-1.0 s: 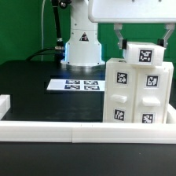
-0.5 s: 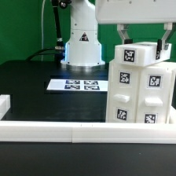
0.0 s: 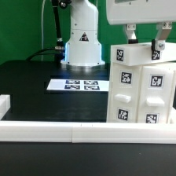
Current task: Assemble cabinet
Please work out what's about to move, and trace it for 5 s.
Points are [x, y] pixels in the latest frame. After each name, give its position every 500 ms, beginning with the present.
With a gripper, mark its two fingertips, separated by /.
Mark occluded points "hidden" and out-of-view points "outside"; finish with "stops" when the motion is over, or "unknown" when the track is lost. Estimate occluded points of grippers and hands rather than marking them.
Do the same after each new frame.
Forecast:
gripper: [135, 48]/[155, 50] [140, 48]/[154, 50] [142, 43]/[158, 44] [142, 40]/[163, 39] [134, 37]/[174, 35] [128, 37]/[174, 34] [133, 37]/[164, 36] [142, 43]/[149, 41] [147, 46]/[135, 42] [146, 51]/[134, 46] [142, 51]/[136, 48]

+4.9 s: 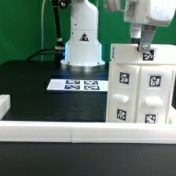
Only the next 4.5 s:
white cabinet top block: [145, 54] [145, 55] [145, 56] [145, 56] [143, 56] [140, 56] [143, 56] [148, 55] [145, 55] [145, 55]
white cabinet body with two doors: [141, 95] [141, 95] [141, 96] [140, 96] [140, 96] [141, 96] [142, 95] [145, 95] [144, 95] [144, 95]
gripper: [143, 51]/[135, 47] [137, 51]/[139, 48] [130, 50]/[146, 49] [126, 49]/[153, 50] [126, 49]/[157, 51] [131, 49]/[159, 52] [140, 50]/[158, 52] [150, 50]/[157, 52] [154, 50]/[156, 53] [155, 49]/[158, 53]

